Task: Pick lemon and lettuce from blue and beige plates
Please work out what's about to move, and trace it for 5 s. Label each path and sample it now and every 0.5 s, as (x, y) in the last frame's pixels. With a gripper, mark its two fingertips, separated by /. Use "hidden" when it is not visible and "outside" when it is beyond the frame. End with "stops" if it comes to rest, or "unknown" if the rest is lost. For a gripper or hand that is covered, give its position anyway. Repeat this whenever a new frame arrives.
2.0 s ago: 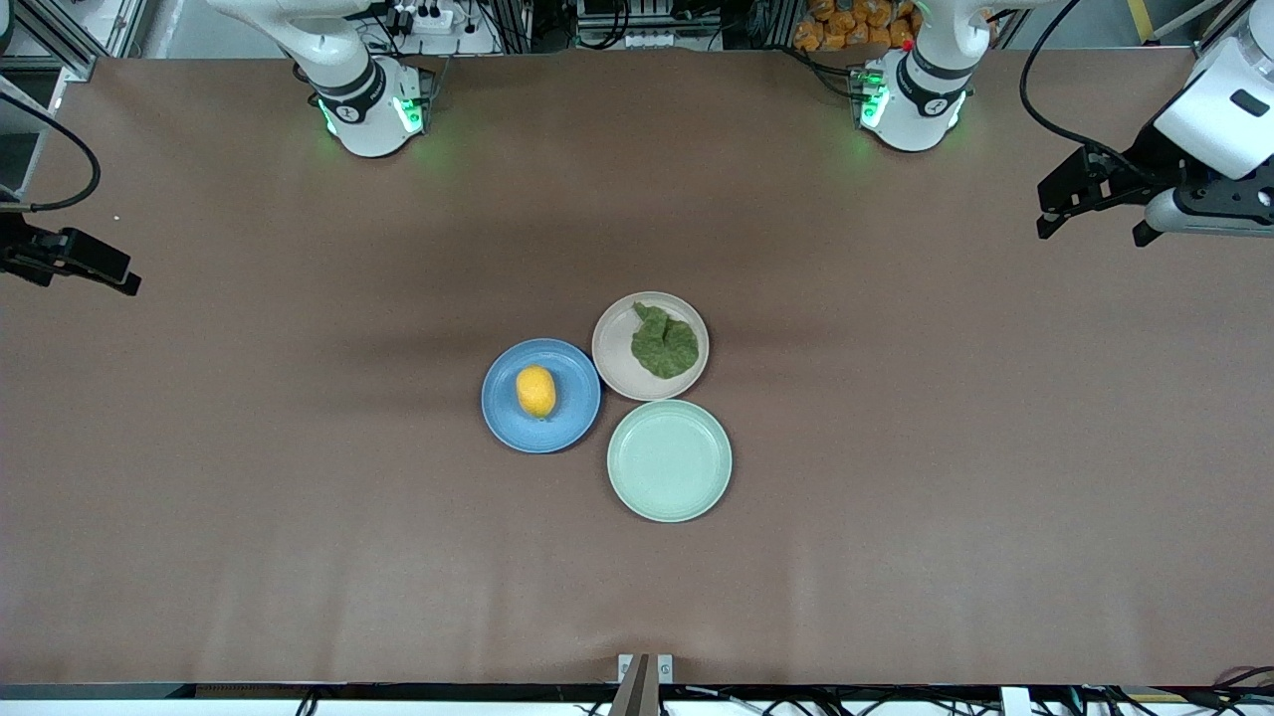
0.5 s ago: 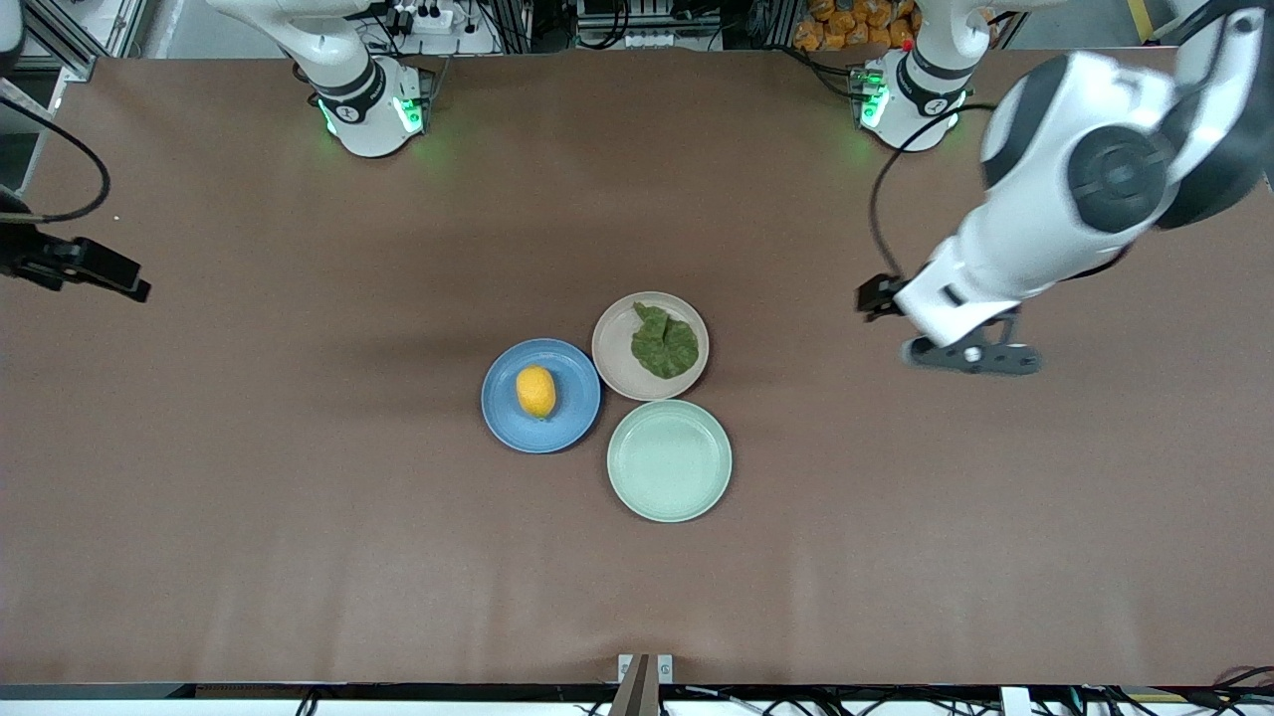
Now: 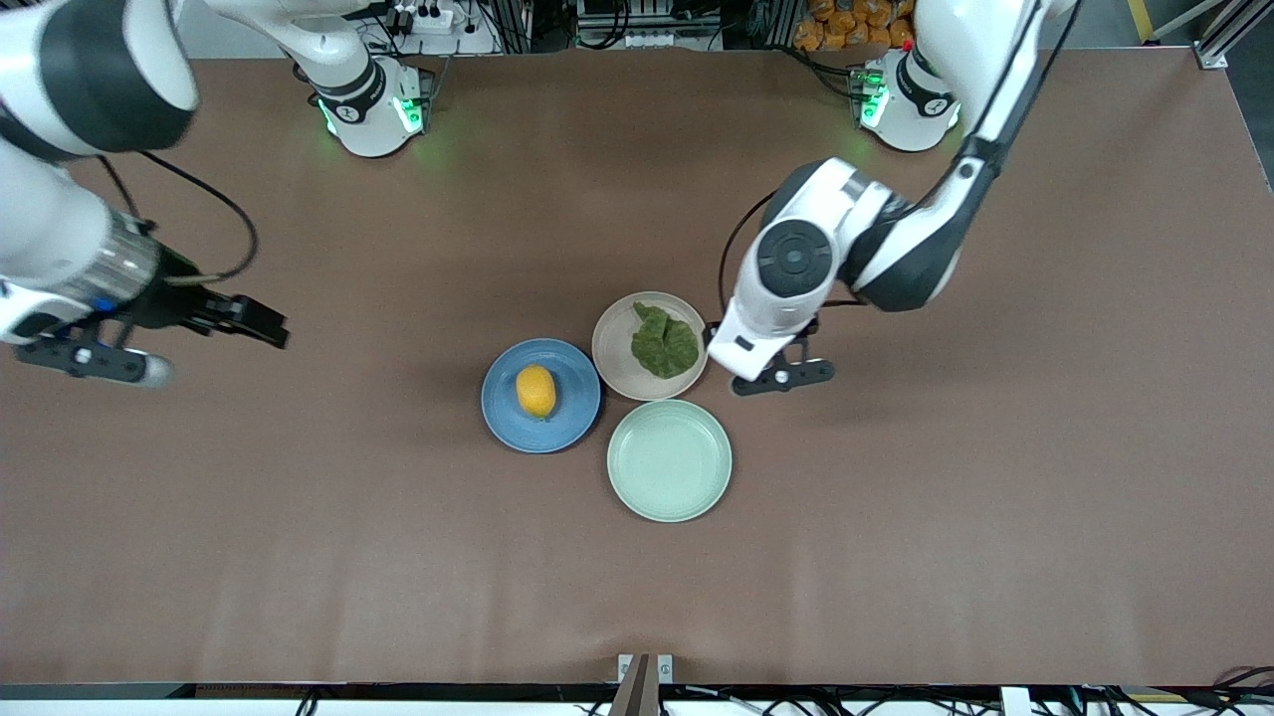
yellow lemon: (535, 392) (535, 392) (535, 392) (535, 392) (535, 392) (535, 392) (532, 396) (494, 406) (390, 414) (325, 416) (318, 412)
green lettuce leaf: (663, 342) (663, 342) (663, 342) (663, 342) (663, 342) (663, 342) (671, 352) (713, 372) (800, 409) (865, 435) (900, 442)
robot's left gripper: (728, 347)/(787, 336) (667, 360)/(716, 337) (655, 355)/(700, 329) (639, 351)/(680, 325) (639, 350)/(678, 326) (649, 345)/(662, 336) (658, 355)/(659, 354) (689, 366)/(691, 365) (801, 421)/(803, 419) (894, 440)/(896, 439) (927, 447)/(954, 438)
robot's right gripper: (211, 327)/(280, 339) (367, 359)/(427, 371) (452, 374)/(507, 383) (491, 381)/(543, 389) (507, 383)/(557, 392) (520, 381)/(560, 389) (525, 385)/(558, 393) (488, 398)/(523, 408) (369, 395)/(409, 400) (266, 408)/(308, 406) (287, 410)/(325, 406)

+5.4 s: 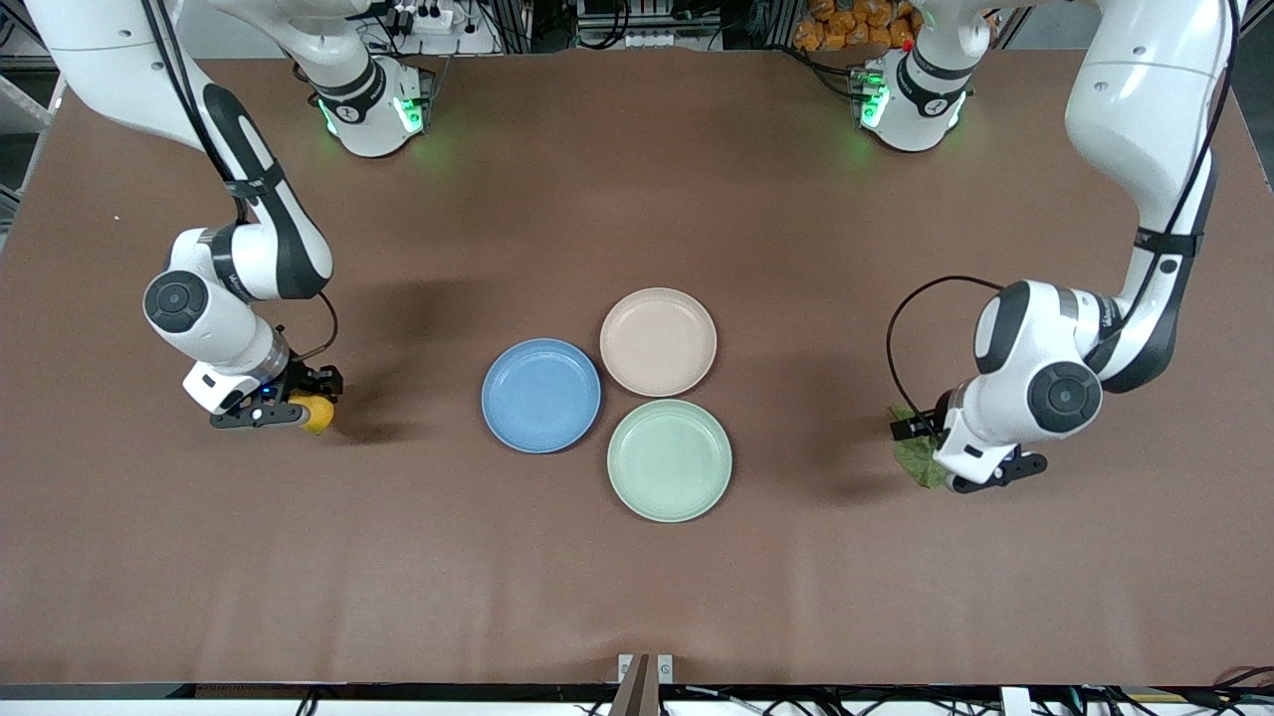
robot's left gripper: (906, 430)/(958, 414) (902, 367)/(955, 352) (906, 356)/(966, 342) (936, 306)/(1007, 288) (953, 260)/(1032, 253) (1000, 244)/(1086, 246) (1027, 247)/(1111, 246) (1036, 244)/(1123, 247) stops
robot's right gripper: (294, 401)/(330, 398) (301, 403)/(343, 399) (278, 402)/(333, 398) (196, 356)/(262, 355) (103, 337)/(180, 341) (22, 309)/(102, 317) (10, 299)/(93, 307) (14, 302)/(97, 310) (22, 305)/(106, 313) (7, 298)/(92, 307) (8, 287)/(93, 294)

